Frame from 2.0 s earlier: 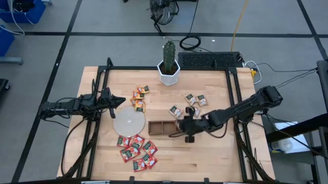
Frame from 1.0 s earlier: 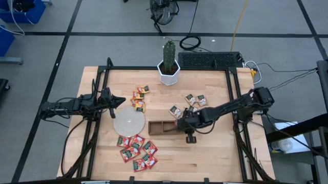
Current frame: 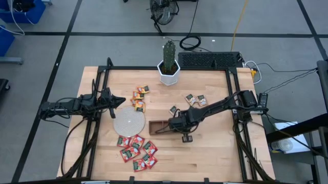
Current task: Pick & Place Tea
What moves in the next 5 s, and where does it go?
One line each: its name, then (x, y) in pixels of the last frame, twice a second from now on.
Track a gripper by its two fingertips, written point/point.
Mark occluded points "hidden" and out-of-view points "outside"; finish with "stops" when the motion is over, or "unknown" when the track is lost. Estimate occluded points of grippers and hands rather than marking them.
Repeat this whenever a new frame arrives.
robot's right gripper: (182, 128)/(182, 128) (180, 123)/(180, 123) (178, 120)/(178, 120) (180, 118)/(180, 118) (195, 107)/(197, 101) (200, 100)/(206, 94) (200, 104)/(206, 99) (202, 103)/(205, 102) (203, 105)/(203, 104) (199, 104)/(205, 100) (205, 106)/(208, 104)

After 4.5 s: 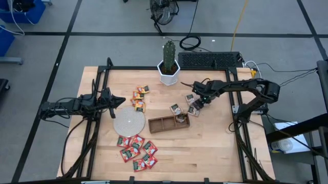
grey tea packet: (204, 101) hidden hidden hidden (185, 119) (183, 118) (181, 117) (180, 117) (180, 117) hidden hidden
robot's right gripper: (199, 104)/(205, 100) (205, 106)/(208, 104) (198, 101)/(198, 100) (181, 118)/(181, 118) (178, 121)/(178, 120) (178, 118)/(179, 117) (176, 122)/(179, 118) (176, 120)/(180, 115) (174, 118)/(177, 113) (180, 112)/(180, 112) (179, 121)/(179, 121)

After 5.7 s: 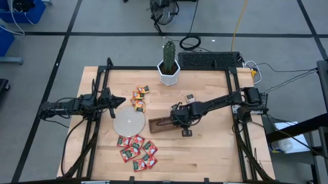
wooden compartment box: (169, 124) (169, 120) (169, 119) (169, 119) (170, 120) (169, 121) (168, 118) stops
robot's right gripper: (181, 124)/(181, 124) (181, 118)/(181, 118) (178, 115)/(178, 115) (181, 117)/(181, 117) (181, 120)/(181, 120) (181, 121)/(181, 121) (180, 116)/(180, 116) (178, 113)/(178, 113) (178, 113)/(178, 113) (186, 106)/(186, 106) (192, 97)/(195, 91)

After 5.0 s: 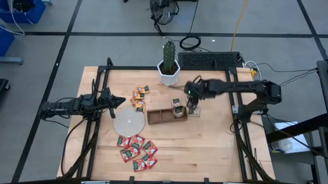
grey tea packet: (191, 100) (191, 100) (191, 100) (192, 99) (192, 99) (183, 110) (180, 111) (178, 111) stops
robot's right gripper: (192, 97)/(195, 91) (191, 99)/(197, 94) (191, 103)/(196, 99) (193, 102)/(194, 101) (196, 93)/(196, 93) (180, 109)/(180, 109) (177, 112)/(178, 112) (177, 112)/(179, 109) (177, 107)/(180, 104) (177, 109)/(177, 109) (180, 112)/(180, 112)

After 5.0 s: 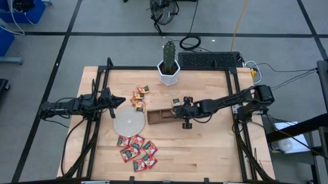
grey tea packet: (177, 111) (175, 111) (173, 113) (173, 114) (173, 114) (172, 118) (170, 126) (168, 129) (166, 131) (169, 125) (174, 118)
robot's right gripper: (180, 112)/(180, 112) (180, 112)/(180, 112) (180, 108)/(180, 108) (176, 110)/(176, 110) (177, 120)/(177, 113) (178, 118)/(178, 116) (178, 119)/(178, 119) (172, 129)/(172, 123) (170, 132)/(170, 125) (169, 133)/(169, 131) (170, 130)/(170, 130)

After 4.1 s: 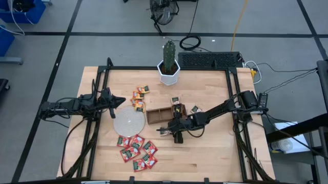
grey tea packet: (166, 131) (170, 124) (174, 116) (179, 109) (176, 108) (174, 107) (173, 107) stops
robot's right gripper: (170, 132)/(170, 125) (169, 133)/(169, 132) (171, 123)/(171, 123) (183, 111)/(183, 111) (178, 111)/(179, 110) (176, 112)/(179, 108) (175, 112)/(179, 108) (175, 111)/(180, 106) (174, 114)/(178, 108) (174, 111)/(178, 106) (178, 112)/(182, 107)

